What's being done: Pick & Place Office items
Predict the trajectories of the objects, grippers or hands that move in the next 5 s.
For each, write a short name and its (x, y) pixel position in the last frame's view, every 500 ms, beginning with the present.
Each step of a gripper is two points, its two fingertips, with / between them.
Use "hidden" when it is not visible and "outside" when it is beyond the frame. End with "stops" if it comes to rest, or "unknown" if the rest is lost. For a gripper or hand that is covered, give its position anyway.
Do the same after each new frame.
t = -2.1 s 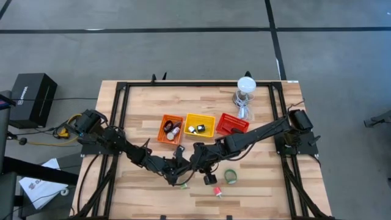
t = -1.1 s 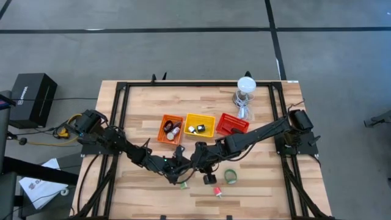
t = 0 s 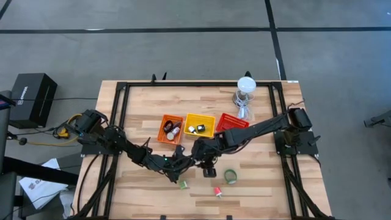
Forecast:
clear tape roll: (197, 162) (196, 158) (193, 143) (180, 123) (172, 115) (170, 124) (168, 126) (165, 133) hidden hidden (165, 133)
robot's left gripper: (195, 163)/(195, 165) (195, 160)/(195, 161) (192, 147)/(192, 148) (181, 121)/(182, 123) (172, 118)/(173, 120) (169, 129)/(169, 130) (165, 128)/(166, 131) (172, 128)/(174, 133) (177, 141)/(178, 146) (185, 166)/(185, 172) (178, 172)/(179, 177)
robot's right gripper: (197, 166)/(197, 160) (205, 164)/(204, 154) (224, 166)/(220, 156) (224, 154)/(223, 144) (221, 154)/(220, 145) stops

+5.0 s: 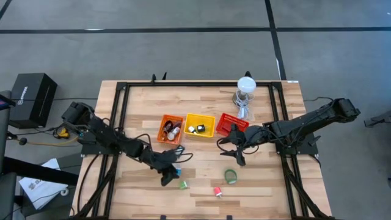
robot's left gripper: (178, 172)/(179, 177) (180, 171)/(175, 179) (182, 166)/(174, 172) (184, 170)/(173, 173) (183, 169)/(173, 170) (185, 167)/(176, 163) (187, 169)/(179, 162) (187, 173)/(180, 165) (187, 175)/(181, 168) (186, 172)/(181, 165) (187, 172)/(181, 164)

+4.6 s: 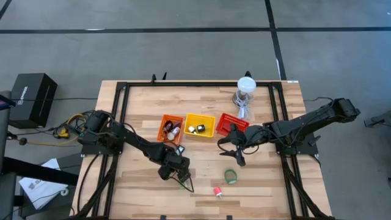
robot's left gripper: (186, 172)/(181, 165) (187, 171)/(182, 164) (187, 169)/(182, 167) (197, 152)/(193, 154) (197, 118)/(197, 124) (197, 122)/(197, 127) (197, 121)/(197, 128) (193, 130)/(193, 139) (174, 153)/(176, 161) (172, 150)/(175, 157) (176, 148)/(180, 155)

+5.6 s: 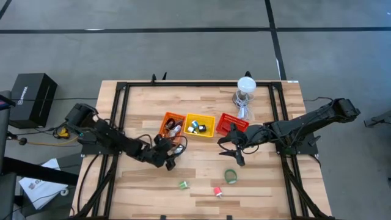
small black rectangular device: (178, 150) (178, 150) (178, 153) (178, 151) (183, 149) (188, 147) (192, 145) (191, 145) (191, 146) (192, 146) (199, 145)
robot's left gripper: (176, 146)/(180, 154) (175, 150)/(179, 158) (175, 147)/(179, 155) (177, 151)/(178, 154) (180, 154)/(181, 156) (195, 156)/(195, 159) (191, 145)/(191, 147) stops
robot's right gripper: (219, 154)/(217, 144) (219, 154)/(217, 144) (219, 154)/(217, 144) (219, 154)/(217, 144) (219, 154)/(217, 144) (206, 154)/(206, 144) (196, 153)/(195, 143) (190, 151)/(190, 142) (190, 149)/(190, 145) stops

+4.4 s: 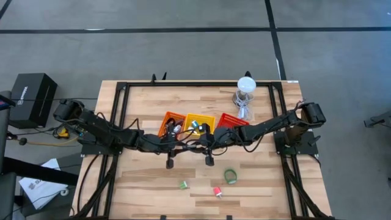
small black rectangular device: (191, 146) (198, 146) (205, 145) hidden hidden hidden (225, 130) stops
robot's right gripper: (190, 149)/(190, 146) (190, 148)/(190, 146) (197, 149)/(197, 147) (230, 135)/(231, 132) (231, 131)/(232, 128) (229, 131)/(231, 126) (226, 148)/(230, 141) (223, 174)/(228, 169) (223, 181)/(228, 177) stops

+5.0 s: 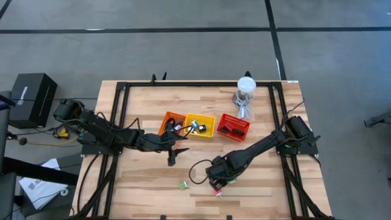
green tape roll: (230, 176) (230, 176) hidden hidden hidden (210, 151) (192, 146) (189, 145) (189, 144) (187, 140) (183, 131)
robot's left gripper: (188, 139)/(189, 148) (188, 139)/(189, 148) (188, 139)/(189, 148) (189, 144)/(189, 153) (189, 143)/(189, 153) (190, 140)/(190, 150) (191, 134)/(192, 144) (191, 134)/(192, 142) (192, 137)/(192, 138) (191, 138)/(191, 138) (183, 125)/(183, 126)
robot's right gripper: (222, 183)/(227, 178) (225, 184)/(227, 182) (217, 175)/(218, 175) (218, 155)/(218, 154) (226, 141)/(226, 141) (208, 156)/(208, 156) (190, 154)/(190, 153) (187, 150)/(187, 150) (187, 150)/(187, 149) (189, 148)/(188, 142) (195, 145)/(196, 137)

